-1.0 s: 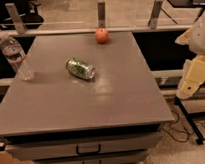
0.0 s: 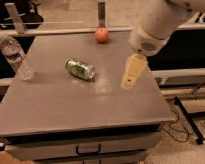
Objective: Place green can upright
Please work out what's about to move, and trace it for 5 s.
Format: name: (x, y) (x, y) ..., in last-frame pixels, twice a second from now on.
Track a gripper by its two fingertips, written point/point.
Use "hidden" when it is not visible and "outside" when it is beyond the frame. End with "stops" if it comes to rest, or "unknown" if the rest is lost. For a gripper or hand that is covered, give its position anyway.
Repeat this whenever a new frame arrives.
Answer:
green can: (80, 69) (80, 69) (80, 69) (81, 69) (82, 69) (82, 70) (82, 65) (83, 60) (85, 59) stops
robot gripper: (126, 87)/(130, 41) (88, 83)/(94, 41) (66, 85)/(74, 44) (57, 86)/(65, 49) (61, 81)/(67, 56) (65, 77)/(70, 62) (65, 69)/(69, 59) (64, 59)/(69, 51) (66, 53)/(71, 45) (68, 50)/(71, 42) (72, 48)/(74, 40)

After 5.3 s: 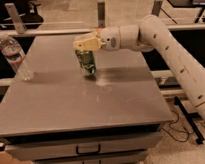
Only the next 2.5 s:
robot gripper: (75, 46)/(76, 39) (76, 47)/(77, 40) (77, 48)/(78, 40) (80, 56)/(81, 38) (91, 58)/(92, 31) (101, 57)/(101, 26)

